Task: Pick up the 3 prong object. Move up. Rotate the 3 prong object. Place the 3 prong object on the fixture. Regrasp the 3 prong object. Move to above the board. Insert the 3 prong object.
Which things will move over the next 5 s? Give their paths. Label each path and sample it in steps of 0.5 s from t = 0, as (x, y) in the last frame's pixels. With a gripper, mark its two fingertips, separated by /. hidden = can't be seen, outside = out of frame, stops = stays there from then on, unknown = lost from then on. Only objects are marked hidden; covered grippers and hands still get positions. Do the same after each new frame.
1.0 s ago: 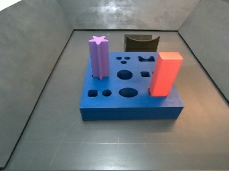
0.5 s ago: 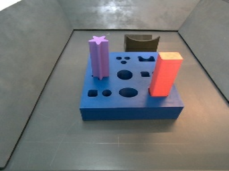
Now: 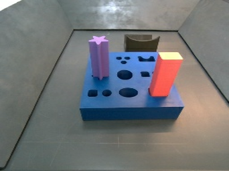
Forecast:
red three-prong object: hidden hidden hidden hidden hidden hidden (131, 1) (130, 1) (129, 8) (127, 22) (124, 36)
gripper: outside outside outside outside outside outside outside outside (137, 2)/outside (133, 25)/(126, 20) (130, 42)/(124, 36)

